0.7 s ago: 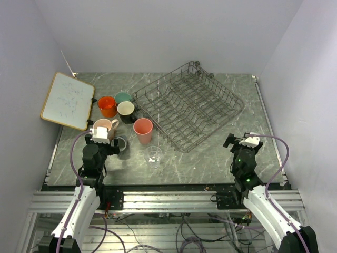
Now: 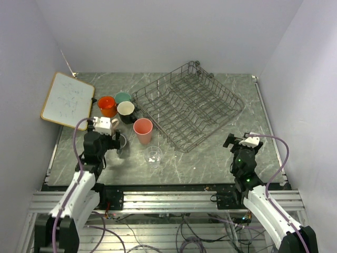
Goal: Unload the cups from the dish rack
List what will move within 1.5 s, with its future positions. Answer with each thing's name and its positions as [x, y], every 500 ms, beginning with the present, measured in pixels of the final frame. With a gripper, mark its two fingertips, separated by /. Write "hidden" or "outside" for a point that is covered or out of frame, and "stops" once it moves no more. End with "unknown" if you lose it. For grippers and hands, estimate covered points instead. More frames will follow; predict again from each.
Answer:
small gray mug: [121, 144] [122, 134] stops
robot's left gripper: [101, 133]/[118, 135] [106, 117]/[122, 123] [101, 132]/[118, 135] [100, 138]/[117, 140]

